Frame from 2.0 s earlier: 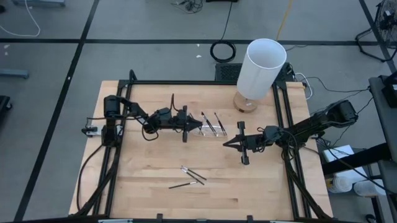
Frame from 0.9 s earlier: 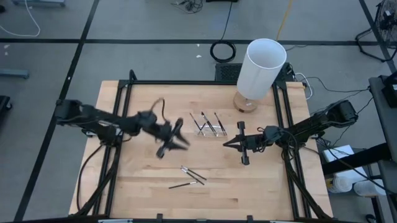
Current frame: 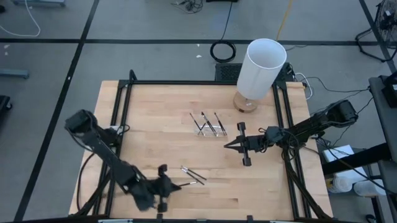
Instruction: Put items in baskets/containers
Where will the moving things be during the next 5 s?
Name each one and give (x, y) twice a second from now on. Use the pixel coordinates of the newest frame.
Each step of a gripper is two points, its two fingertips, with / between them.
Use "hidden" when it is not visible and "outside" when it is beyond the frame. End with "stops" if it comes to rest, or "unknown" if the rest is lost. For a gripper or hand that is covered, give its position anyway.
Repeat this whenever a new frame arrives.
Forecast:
robot's left gripper: (182, 188)/(182, 188) (187, 186)/(188, 190) (186, 183)/(186, 189) (190, 181)/(191, 186) (185, 183)/(186, 188) (184, 187)/(184, 187) (185, 187)/(185, 188) (183, 185)/(183, 185) (184, 185)/(184, 185) (186, 182)/(187, 182) (179, 175)/(180, 177)
robot's right gripper: (224, 146)/(224, 146) (224, 146)/(224, 146) (223, 146)/(223, 146) (232, 148)/(232, 148) stops

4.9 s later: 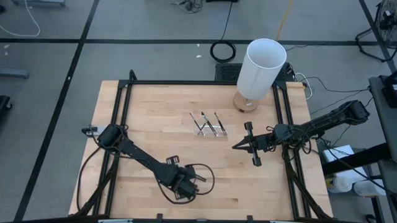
robot's left gripper: (181, 175)/(181, 177) (182, 177)/(184, 182) (182, 175)/(184, 180) (182, 176)/(183, 181) (182, 182)/(182, 182) (184, 180)/(184, 180) (185, 178)/(185, 178) (182, 181)/(182, 183) (180, 184)/(180, 185) (181, 182)/(181, 182) (180, 181)/(180, 181)

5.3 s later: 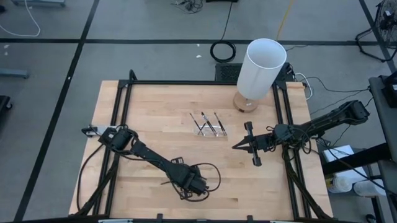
thin black makeup brush: (176, 180) (177, 179) (177, 179) (177, 180) (177, 181) (178, 181) (178, 181) hidden hidden hidden (199, 107)
robot's left gripper: (181, 178)/(181, 178) (179, 178)/(179, 178) (177, 176)/(178, 180) (177, 178)/(178, 182) (178, 182)/(178, 182) (179, 179)/(180, 180) (179, 178)/(179, 178) (179, 176)/(179, 176) (193, 163)/(193, 163) (208, 130)/(208, 130) (207, 110)/(207, 110)

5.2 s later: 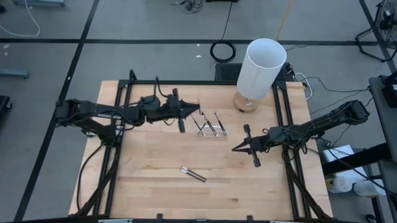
thin black makeup brush: (199, 107) (192, 109) (195, 116) (198, 119) (199, 121) (201, 123) stops
robot's left gripper: (201, 105)/(201, 106) (191, 107)/(191, 107) (195, 115)/(195, 115) (199, 118)/(199, 118) (199, 119)/(199, 119) (202, 121)/(202, 121) (203, 122)/(203, 122) (203, 122)/(203, 123) (202, 120)/(202, 122) (188, 122)/(189, 125) (177, 148)/(177, 148)
robot's right gripper: (232, 150)/(232, 150) (231, 143)/(231, 143) (230, 136)/(230, 136) (230, 135)/(230, 135) (230, 135)/(230, 135) (230, 135)/(230, 135) (230, 135)/(230, 135) (230, 135)/(230, 135) (230, 136)/(230, 136) stops

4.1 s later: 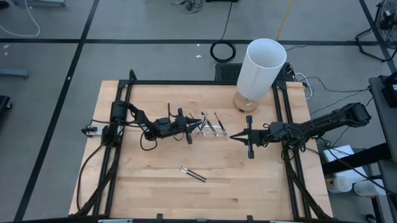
robot's left gripper: (202, 120)/(202, 122) (183, 128)/(184, 131) (177, 150)/(177, 151) (178, 149)/(178, 149) (180, 139)/(180, 140) (179, 132)/(180, 132) (179, 125)/(180, 126) stops
robot's right gripper: (230, 136)/(230, 136) (229, 138)/(229, 138) (227, 137)/(227, 137) (226, 138)/(226, 138) (217, 155)/(217, 155) (191, 181)/(191, 181) (181, 189)/(181, 187) (184, 175)/(187, 166) (185, 170)/(187, 162) (186, 172)/(188, 165) (190, 170)/(193, 164)

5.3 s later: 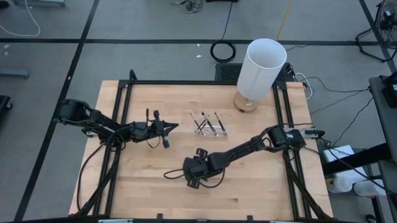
robot's right gripper: (194, 172)/(196, 165) (201, 179)/(202, 172) (196, 178)/(197, 171) (192, 168)/(194, 161) (191, 169)/(193, 162) (190, 168)/(193, 162) (191, 170)/(193, 164) (193, 170)/(195, 163) (198, 169)/(199, 166) stops

